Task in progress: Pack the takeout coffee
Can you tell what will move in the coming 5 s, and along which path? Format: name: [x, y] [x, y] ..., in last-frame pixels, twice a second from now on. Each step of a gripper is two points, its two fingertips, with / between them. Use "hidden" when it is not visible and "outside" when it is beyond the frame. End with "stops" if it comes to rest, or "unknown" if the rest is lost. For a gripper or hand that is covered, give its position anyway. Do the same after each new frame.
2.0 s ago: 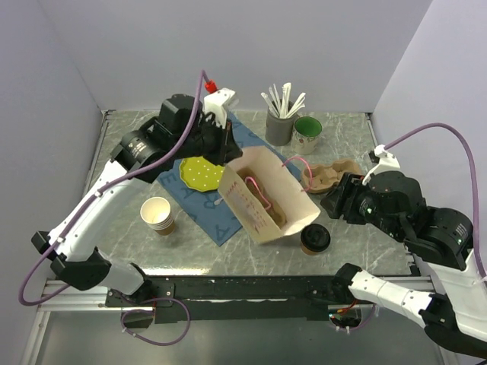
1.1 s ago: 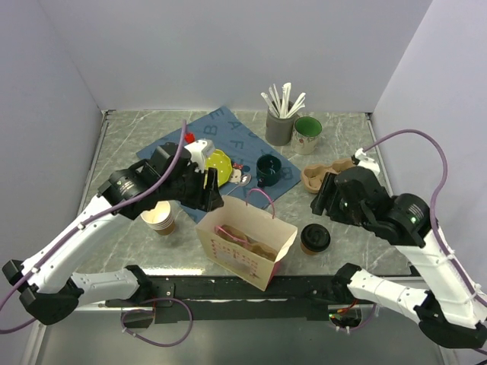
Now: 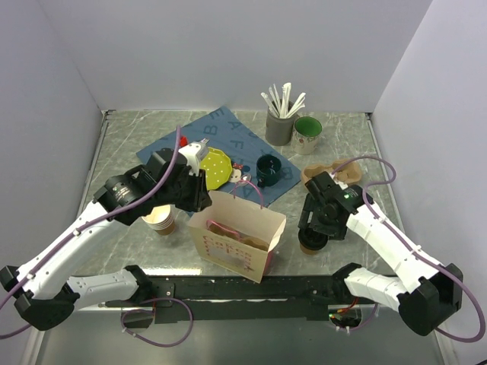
paper bag with pink handles: [237, 235] [237, 235] [237, 235] [237, 235] [237, 235] [237, 235] [237, 235] [243, 229] [254, 221] stops
brown coffee cup with black lid: [313, 240] [313, 240] [313, 241] [313, 242] [309, 215] [300, 193] [266, 194] [256, 196] [260, 198] [266, 207] hidden
brown cardboard cup carrier: [239, 241] [239, 241] [239, 241] [239, 241] [239, 241] [239, 241] [239, 241] [244, 234] [251, 223] stops
robot's left gripper: [205, 201]/[210, 202] [196, 199]/[212, 203] [194, 199]/[211, 204] [193, 198]/[211, 203] [191, 197]/[209, 203] [192, 192]/[210, 197] [194, 194]/[210, 198] [204, 198]/[205, 199] [222, 188]/[222, 188] [227, 186]/[227, 186] [213, 190]/[227, 192]
robot's right gripper: [305, 230]/[329, 237] [307, 229]/[331, 237] [305, 230]/[329, 238] [304, 235]/[327, 242] [305, 234]/[326, 240] [303, 184]/[326, 183] [280, 187]/[295, 172] [258, 215]/[271, 198] [260, 204]/[278, 187] [272, 218]/[288, 199] [275, 226]/[289, 206]

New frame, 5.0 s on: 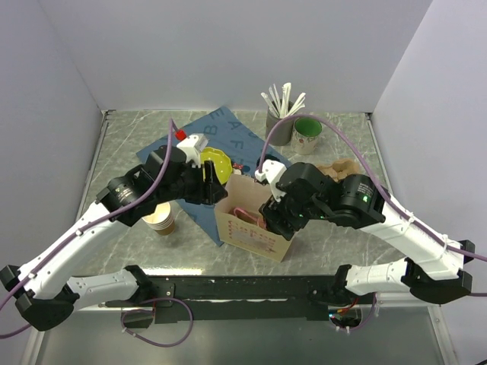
brown cardboard cup carrier: [254, 224] [254, 218] [254, 214] [253, 215] [253, 217] [252, 217] hidden [252, 214] [251, 214] [252, 215] [256, 215]
robot's left gripper: [213, 191]/[226, 193] [226, 186]/[227, 186] [229, 183]/[229, 183] [225, 198]/[231, 201] [217, 201]/[226, 205] [221, 204]/[222, 204] [223, 207]/[224, 207] [210, 208]/[221, 215] [219, 216]/[219, 217] [220, 221]/[220, 221] [229, 217]/[229, 217]
robot's right gripper: [275, 227]/[289, 207] [272, 227]/[287, 207] [276, 216]/[290, 195] [270, 226]/[283, 205] [266, 228]/[278, 206] [268, 231]/[277, 209] [260, 228]/[267, 205] [262, 240]/[270, 218] [260, 242]/[268, 220] [258, 232]/[268, 211] [270, 227]/[277, 206]

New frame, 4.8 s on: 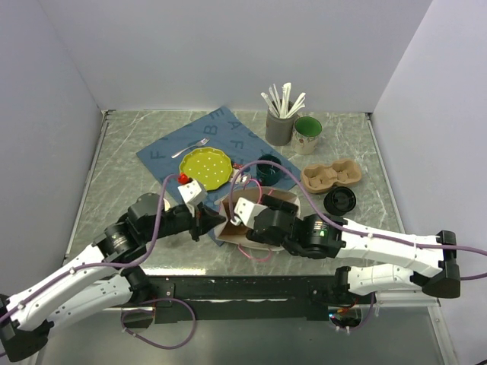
paper bag with pink handles: [257, 218] [263, 222] [263, 226] [263, 229] [263, 231] [263, 230] [263, 230] [265, 228] [266, 226] stops
robot's left gripper: [225, 218]/[225, 218] [233, 214]/[233, 214] [227, 221]/[227, 221] [228, 225]/[229, 226] [231, 232]/[231, 232] [230, 234]/[230, 234] [229, 232]/[229, 232] [230, 230]/[230, 230] [232, 229]/[232, 229] [234, 226]/[234, 226] [235, 227]/[235, 227]
robot's right gripper: [268, 226]/[277, 204] [274, 234]/[279, 212] [273, 235]/[279, 214] [276, 236]/[281, 215] [282, 238]/[287, 217] [285, 237]/[291, 217] [283, 233]/[289, 212] [289, 234]/[295, 213] stops

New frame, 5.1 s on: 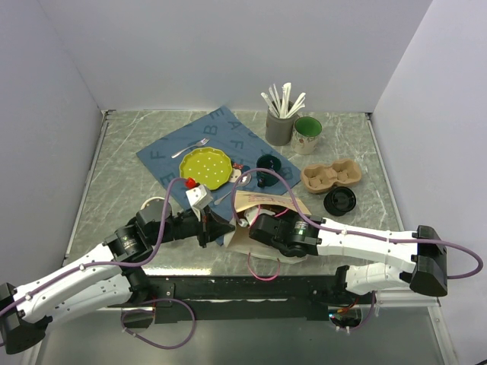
paper bag with pink handles: [268, 226] [268, 226] [269, 225] [269, 225] [269, 223] [269, 220] [270, 218] [271, 215] [271, 213] [273, 213] [276, 215]
robot's left gripper: [235, 227]/[235, 227] [236, 227]/[236, 227] [237, 226]/[237, 226] [237, 226]/[237, 226] [237, 225]/[237, 225] [237, 222]/[237, 222] [238, 220]/[238, 220] [239, 218]/[239, 218] [240, 218]/[240, 218] [242, 218]/[242, 218] [245, 219]/[245, 219]
robot's right gripper: [288, 231]/[296, 212] [289, 232]/[297, 212] [289, 230]/[298, 211] [288, 230]/[297, 211] [285, 226]/[294, 207] [285, 223]/[294, 205] [286, 221]/[295, 204] [286, 219]/[296, 201] [285, 217]/[295, 200] [287, 219]/[298, 199] [291, 219]/[302, 200]

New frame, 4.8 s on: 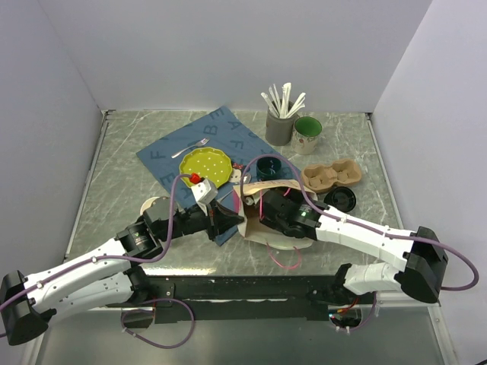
paper bag with pink handles: [275, 214] [278, 216] [279, 218] [279, 218] [280, 218] [282, 217] [283, 217] [284, 218] [285, 219] [285, 215] [284, 214]
robot's right gripper: [289, 219]/[301, 198] [293, 222]/[305, 202] [292, 226]/[306, 203] [292, 228]/[306, 204] [293, 227]/[307, 204] [292, 227]/[306, 203] [293, 228]/[308, 204] [292, 236]/[308, 212] [292, 240]/[310, 217] [293, 234]/[312, 212] [291, 232]/[310, 210]

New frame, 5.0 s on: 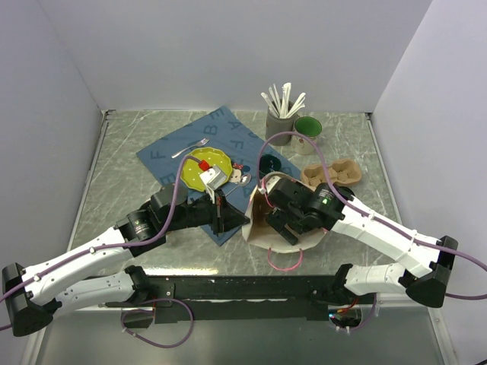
paper bag with pink handles: [284, 214] [282, 213] [279, 215] [276, 216] [274, 216] [272, 214] [270, 214] [271, 215] [272, 218] [277, 228] [284, 230]
brown coffee cup with black lid: hidden hidden [288, 224] [286, 223] [283, 221] hidden hidden hidden hidden [277, 238] [283, 240]
brown cardboard cup carrier: [277, 213] [276, 212] [274, 215] [272, 217] [271, 216] [270, 213] [271, 210] [270, 214] [271, 222] [274, 238] [281, 241]
robot's left gripper: [249, 221]/[249, 221] [248, 222]/[248, 222] [246, 225]/[246, 225] [245, 228]/[245, 228] [243, 229]/[243, 229] [242, 232]/[242, 232] [241, 233]/[241, 233] [239, 230]/[239, 230] [240, 229]/[240, 229] [243, 224]/[243, 224] [243, 220]/[243, 220]
robot's right gripper: [292, 232]/[310, 210] [290, 229]/[306, 210] [296, 221]/[301, 215] [295, 219]/[295, 219] [291, 220]/[291, 220] [279, 225]/[290, 212] [278, 225]/[285, 216] [278, 231]/[282, 227] [275, 237]/[281, 231] [280, 241]/[285, 236] [279, 237]/[285, 230]

